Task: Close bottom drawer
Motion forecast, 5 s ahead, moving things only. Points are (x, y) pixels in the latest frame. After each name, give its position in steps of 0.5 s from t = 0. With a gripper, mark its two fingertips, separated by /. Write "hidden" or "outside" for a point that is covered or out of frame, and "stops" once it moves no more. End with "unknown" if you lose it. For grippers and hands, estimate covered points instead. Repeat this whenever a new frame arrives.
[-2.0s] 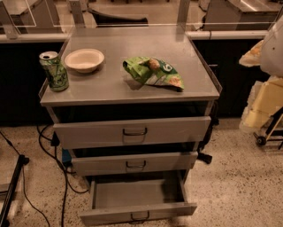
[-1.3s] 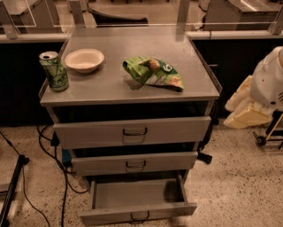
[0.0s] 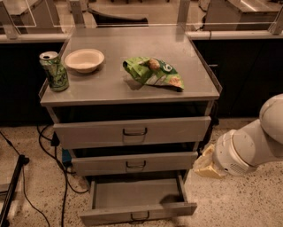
robot gripper with yellow fingers: (195, 164)/(195, 170) (193, 182)/(192, 188) (190, 201)/(190, 205) (186, 205)/(186, 209) (184, 210)/(183, 214) (184, 218)/(184, 222) (185, 225)/(184, 225) (186, 225)/(185, 225) (181, 225)/(180, 225) (175, 225)/(174, 225) (170, 224)/(169, 225)

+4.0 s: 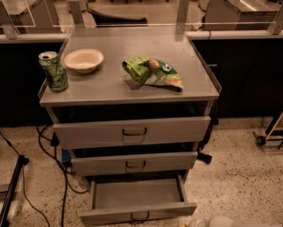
gray drawer with black handle: (138, 199) (138, 199) (138, 199) (138, 199) (138, 199) (138, 199) (138, 197) (138, 194) (137, 190) (137, 185) (136, 180)
robot gripper with yellow fingers: (181, 225)/(180, 225) (175, 225)/(174, 225) (170, 224)/(169, 225) (165, 221)/(164, 225) (163, 218)/(162, 221) (162, 214)/(161, 217) (161, 209)/(160, 213) (161, 204)/(160, 207) (160, 198)/(159, 201) (157, 191)/(156, 195) (155, 185)/(154, 188)

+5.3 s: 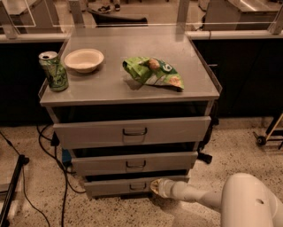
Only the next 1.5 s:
robot gripper with yellow fingers: (152, 183)/(151, 186) (149, 182)/(148, 186) (151, 191)/(150, 195) (153, 199)/(152, 204)

